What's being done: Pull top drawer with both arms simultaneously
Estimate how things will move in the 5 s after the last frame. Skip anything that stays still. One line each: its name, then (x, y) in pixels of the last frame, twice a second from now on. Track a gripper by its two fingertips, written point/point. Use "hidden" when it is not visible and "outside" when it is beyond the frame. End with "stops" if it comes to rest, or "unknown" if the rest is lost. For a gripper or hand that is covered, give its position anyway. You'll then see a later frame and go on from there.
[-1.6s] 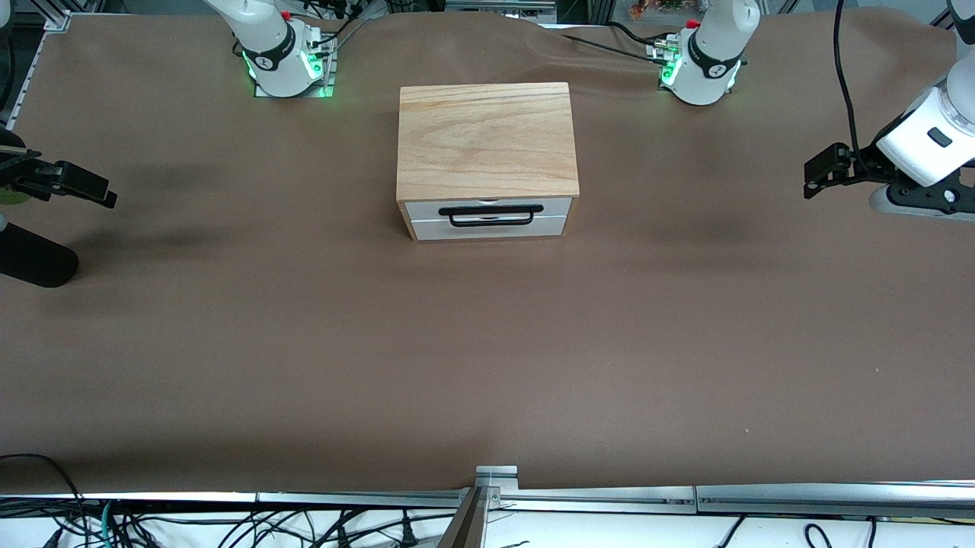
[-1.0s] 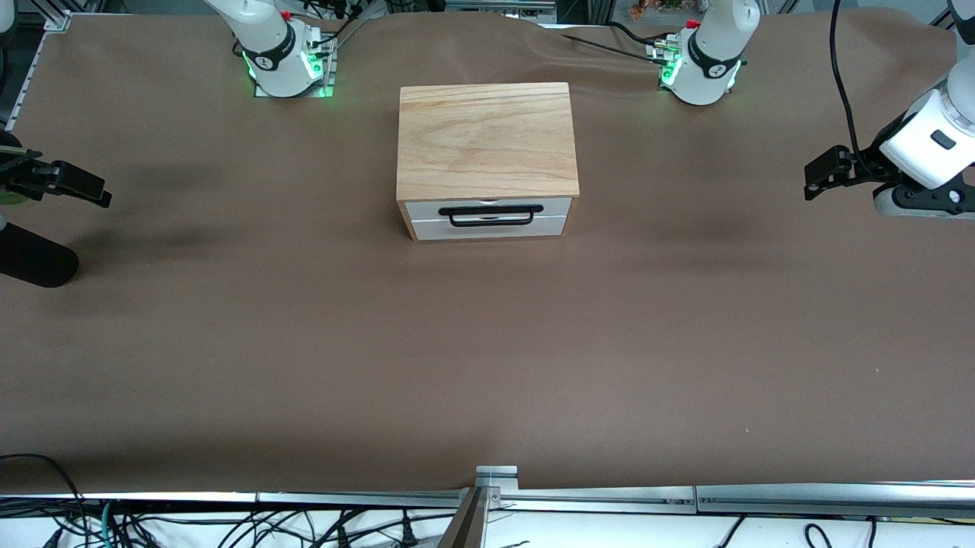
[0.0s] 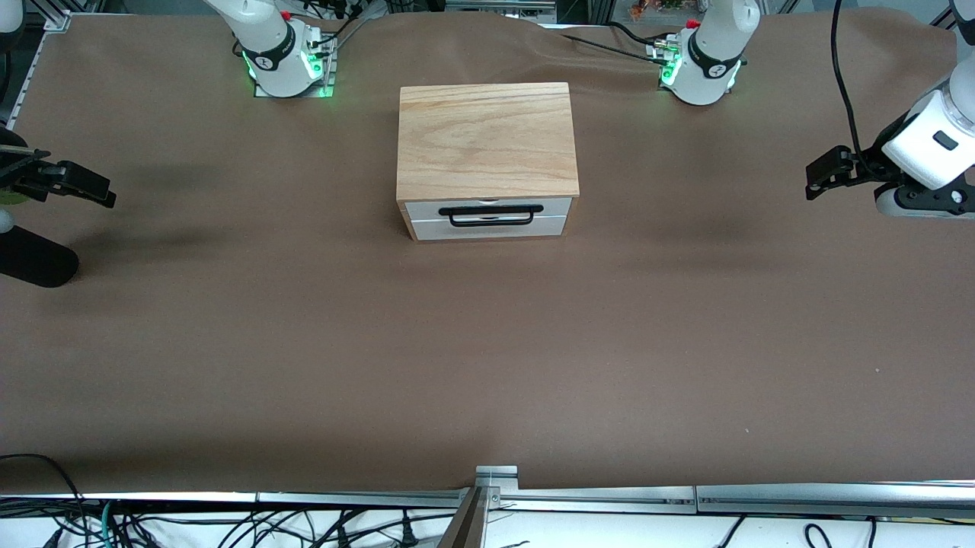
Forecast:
robot's left gripper: (810, 193)/(873, 196) (810, 192)/(872, 195) (810, 192)/(872, 195) (810, 192)/(873, 194) (780, 213)/(836, 217) (685, 262)/(725, 265) (622, 246)/(648, 258) (584, 230)/(596, 251) (546, 218)/(553, 239) (520, 204)/(526, 227) (520, 210)/(524, 228)
robot's right gripper: (48, 196)/(110, 202) (48, 196)/(109, 202) (44, 195)/(106, 202) (57, 200)/(118, 206) (140, 217)/(191, 215) (242, 239)/(273, 233) (312, 259)/(320, 248) (363, 251)/(358, 236) (411, 243)/(402, 224) (440, 242)/(432, 223) (452, 236)/(447, 216)

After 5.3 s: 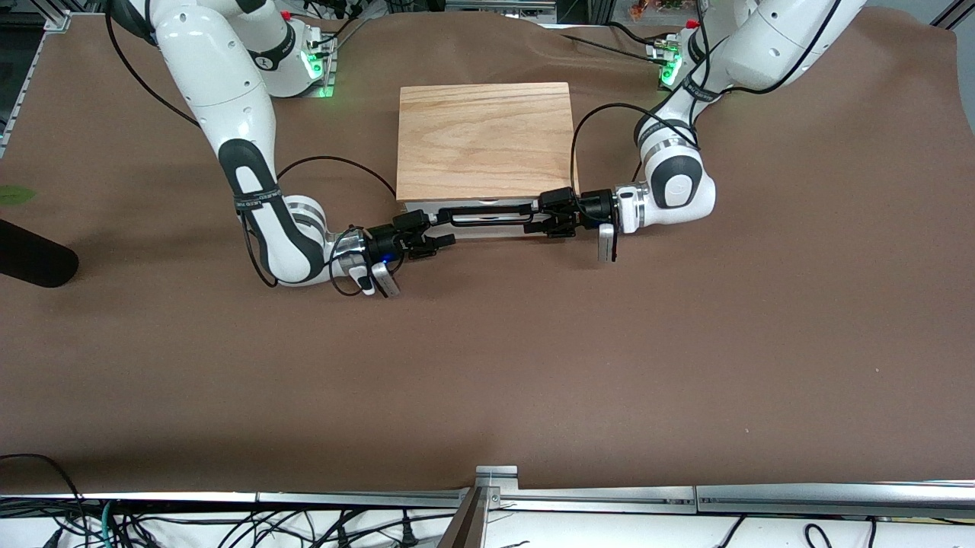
robot's left gripper: (519, 211)/(523, 227) (517, 212)/(520, 225) (517, 208)/(518, 221) (518, 210)/(519, 219) (518, 210)/(519, 219) (518, 214)/(518, 218) (518, 214)/(518, 218) (518, 215)/(519, 219) (520, 220)/(520, 223) (521, 232)/(521, 235) (522, 243)/(523, 246)
robot's right gripper: (457, 236)/(452, 216) (468, 234)/(464, 215) (470, 230)/(467, 216) (468, 224)/(466, 210) (469, 221)/(467, 212) (469, 220)/(468, 216) (469, 220)/(468, 216) (470, 222)/(469, 217) (470, 227)/(470, 223) (470, 240)/(470, 236) (471, 252)/(471, 249)

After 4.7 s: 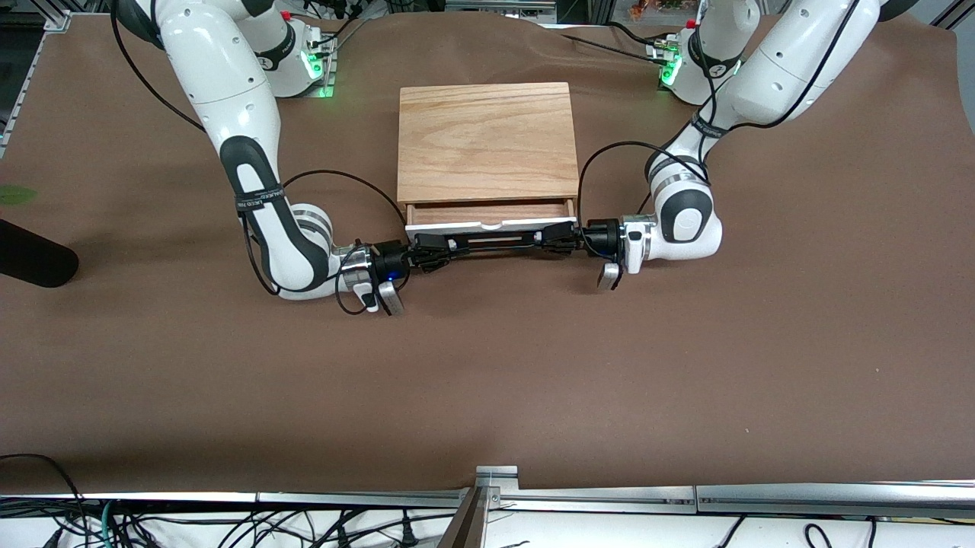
robot's left gripper: (521, 239)/(522, 241) (523, 249)/(523, 251) (523, 263)/(524, 264) (524, 262)/(525, 264) (524, 263)/(525, 265) (524, 264)/(525, 265) (566, 298)/(569, 297) (590, 310)/(596, 305) (640, 287)/(661, 288) (734, 234)/(775, 246) (794, 210)/(852, 224)
robot's right gripper: (471, 247)/(471, 243) (472, 258)/(471, 255) (472, 272)/(472, 269) (472, 272)/(472, 269) (472, 273)/(472, 268) (471, 276)/(470, 265) (470, 276)/(470, 265) (396, 328)/(395, 316) (373, 325)/(377, 313) (321, 327)/(332, 315) (258, 332)/(286, 318)

